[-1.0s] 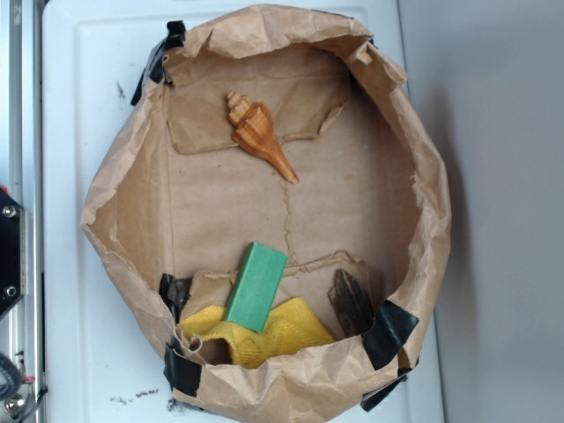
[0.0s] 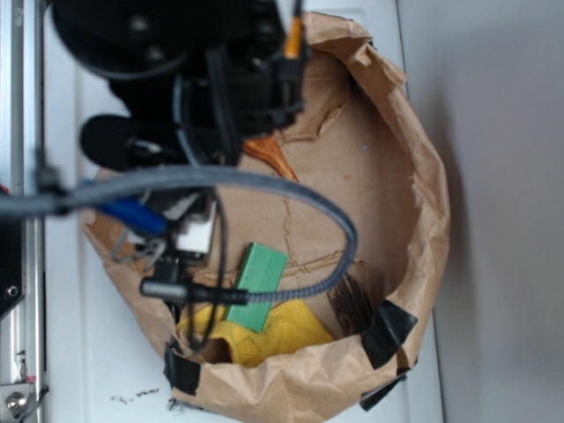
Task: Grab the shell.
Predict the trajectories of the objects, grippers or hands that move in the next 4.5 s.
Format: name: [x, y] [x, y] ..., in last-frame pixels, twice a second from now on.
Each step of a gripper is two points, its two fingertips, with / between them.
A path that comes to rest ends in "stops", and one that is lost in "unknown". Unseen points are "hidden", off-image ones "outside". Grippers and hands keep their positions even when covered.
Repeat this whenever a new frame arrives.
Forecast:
black robot gripper: [181, 181]/[225, 110] [200, 180]/[248, 116] [220, 178]/[271, 123] [228, 152]/[287, 109] [229, 104]/[287, 62] [227, 109]/[285, 66] [234, 145]/[293, 106] [233, 150]/[290, 113] [241, 141]/[273, 120] [234, 141]/[266, 120]

